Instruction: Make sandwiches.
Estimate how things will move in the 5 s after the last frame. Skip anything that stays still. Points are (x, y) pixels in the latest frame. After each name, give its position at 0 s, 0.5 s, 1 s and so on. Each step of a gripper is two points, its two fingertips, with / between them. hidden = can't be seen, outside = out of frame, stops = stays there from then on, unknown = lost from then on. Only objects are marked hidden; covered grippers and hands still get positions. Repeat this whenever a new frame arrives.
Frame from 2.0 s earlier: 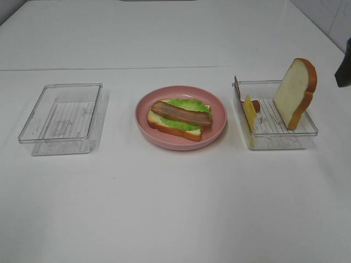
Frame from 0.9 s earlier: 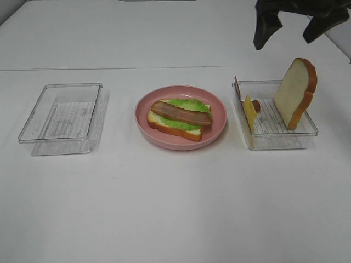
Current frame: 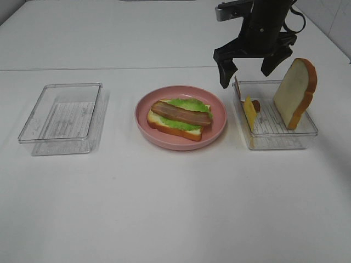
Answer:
bacon strip: (244, 98) (244, 98) (244, 98) (245, 98) (245, 99) (249, 93) (247, 71) (235, 60) (201, 66) (155, 103) (163, 107)
black robot gripper: (224, 88)/(265, 76) (221, 92)/(262, 82) (220, 85)/(262, 78) (228, 90)/(252, 85) (236, 94)/(242, 93) (241, 85)/(246, 84) (249, 63)/(252, 61) (236, 48)/(239, 46) (202, 51)/(206, 49) (156, 90)/(160, 87) (172, 98)/(175, 95)

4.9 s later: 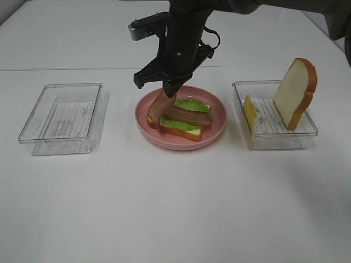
bacon strip: (161, 106) (170, 110) (177, 112) stops
yellow cheese slice: (250, 113) (250, 113) (250, 113) (250, 113) (250, 113) (250, 113) (250, 113) (250, 113) (250, 113) (252, 116) (252, 96)
black robot gripper: (169, 98)/(172, 95) (182, 101)/(185, 98) (177, 108)/(203, 91) (184, 96)/(221, 74) (205, 65)/(248, 38) (215, 83)/(259, 62) (225, 101)/(269, 86) (233, 118)/(277, 107) (238, 123)/(267, 116) (251, 119)/(256, 117) (253, 96)/(257, 94)

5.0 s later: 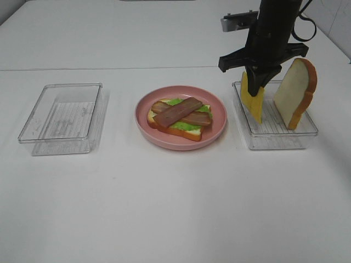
yellow cheese slice: (252, 96) (223, 74) (183, 79) (159, 93) (164, 103) (170, 107) (173, 108) (176, 110) (179, 111) stops
black robot gripper: (253, 96)/(257, 94) (224, 75)/(227, 72) (184, 80)/(189, 77) (160, 95)/(164, 92) (167, 103)/(171, 99) (178, 102)/(184, 97) (182, 97)/(199, 86) (185, 93)/(215, 75) (201, 80)/(242, 58) (262, 44)/(311, 29) (290, 56)/(340, 52)

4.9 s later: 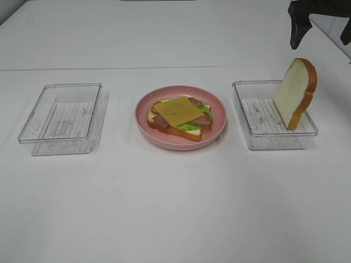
white bread slice: (295, 94) (295, 94) (293, 94) (295, 82) (252, 45) (191, 67) (167, 91) (173, 99) (175, 109) stops
black robot gripper: (294, 49)/(345, 45) (276, 84)/(322, 81) (290, 89)/(303, 85) (292, 77)/(306, 74) (252, 41)/(265, 42) (191, 62)/(204, 62) (167, 86)/(180, 85) (175, 94)/(186, 93) (179, 103)/(217, 91) (206, 61)/(247, 42) (231, 20)/(284, 1)

